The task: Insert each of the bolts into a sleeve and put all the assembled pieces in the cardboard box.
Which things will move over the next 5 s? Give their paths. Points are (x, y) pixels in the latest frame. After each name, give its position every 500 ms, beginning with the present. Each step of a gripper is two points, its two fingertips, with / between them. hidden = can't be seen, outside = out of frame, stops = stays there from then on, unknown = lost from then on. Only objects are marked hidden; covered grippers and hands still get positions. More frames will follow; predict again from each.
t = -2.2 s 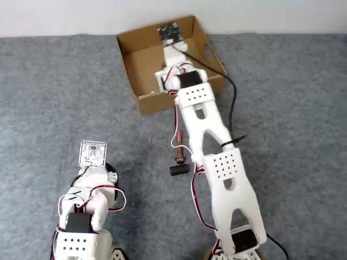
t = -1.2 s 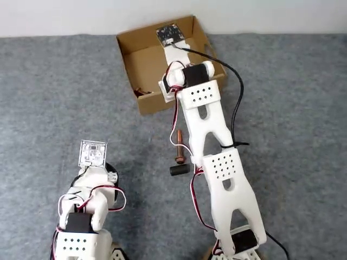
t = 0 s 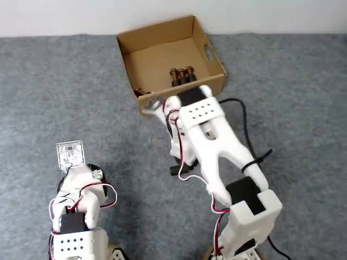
black sleeve: (179, 170) (179, 170) (178, 172) hidden hidden hidden hidden hidden (265, 178) stops
left gripper: (89, 165)/(94, 166) (89, 165)/(94, 166) (89, 165)/(94, 166) (89, 165)/(94, 166) (91, 165)/(96, 165) (100, 161)/(104, 161) (105, 146)/(111, 147) (126, 142)/(136, 145) (147, 139)/(161, 144) (163, 144)/(179, 148) (169, 151)/(181, 153)
right gripper: (185, 166)/(191, 153) (179, 178)/(178, 161) (177, 180)/(177, 166) (179, 181)/(179, 169) (186, 179)/(187, 168) (212, 169)/(219, 162) (246, 181)/(257, 181) (250, 179)/(262, 181) (255, 177)/(268, 182) stops

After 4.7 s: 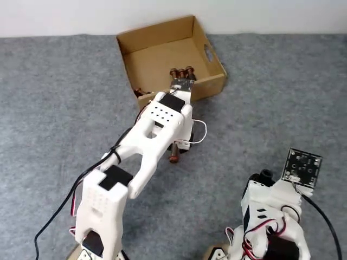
copper bolt: (175, 147) (175, 147) (162, 134) (134, 130) (110, 140) (104, 148) (109, 153) (113, 157) stops
left gripper: (168, 148)/(184, 151) (171, 153)/(178, 155) (157, 140)/(165, 141) (129, 139)/(138, 136) (110, 147)/(116, 142) (104, 149)/(112, 143) (107, 148)/(119, 140) (106, 145)/(124, 138) (106, 142)/(116, 161) (109, 142)/(112, 166) (112, 142)/(115, 163)

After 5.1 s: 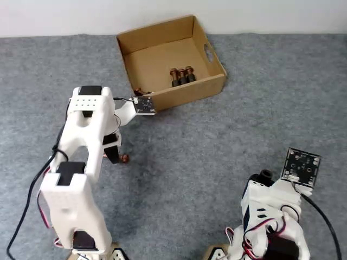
copper bolt: (113, 157) (113, 147) (114, 149) hidden hidden hidden (103, 146) (126, 152) (148, 158) (159, 164) (161, 170)
black sleeve: (265, 178) (264, 179) (264, 179) (258, 173) (240, 170) (212, 170) (191, 172) (181, 175) (170, 179) (166, 181) (166, 181)
left gripper: (112, 142)/(115, 163) (115, 145)/(115, 153) (115, 147)/(114, 158) (103, 156)/(107, 163) (96, 155)/(103, 159) (91, 149)/(101, 149) (98, 147)/(108, 145) (120, 151)/(130, 150) (141, 156)/(152, 155) (150, 158)/(163, 161) (149, 160)/(167, 168)
right gripper: (256, 177)/(271, 182) (256, 177)/(270, 183) (256, 177)/(270, 183) (250, 172)/(264, 176) (232, 171)/(246, 173) (205, 172)/(218, 171) (185, 175)/(198, 171) (175, 179)/(186, 172) (165, 183)/(174, 172) (161, 185)/(170, 173) (161, 185)/(171, 173)

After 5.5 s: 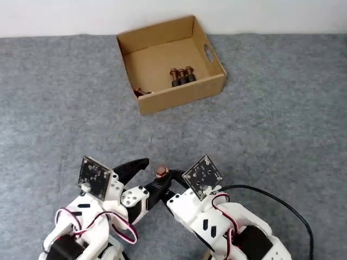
copper bolt: (164, 175) (198, 154) (204, 127) hidden hidden hidden hidden hidden (155, 86) stops
black sleeve: (166, 181) (197, 160) (202, 132) hidden hidden hidden hidden hidden (157, 88) stops
left gripper: (148, 161)/(170, 174) (118, 149)/(125, 151) (108, 161)/(112, 162) (103, 166)/(107, 166) (97, 167)/(102, 167) (92, 167)/(97, 167) stops
right gripper: (161, 186)/(171, 174) (191, 158)/(203, 157) (195, 130)/(209, 131) (186, 114)/(199, 114) (176, 101)/(188, 100) (165, 88)/(177, 86) (175, 81)/(189, 79) (184, 75)/(200, 72) (194, 68)/(211, 65) (221, 105)/(235, 104) (249, 142)/(258, 143)

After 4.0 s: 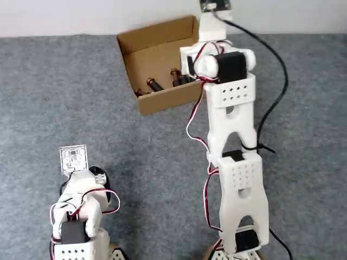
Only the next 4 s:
right gripper: (194, 68)/(211, 65) (221, 105)/(235, 104) (249, 142)/(258, 143) (252, 168)/(258, 169) (243, 177)/(248, 177) (240, 183)/(245, 184) (240, 189)/(245, 189) stops

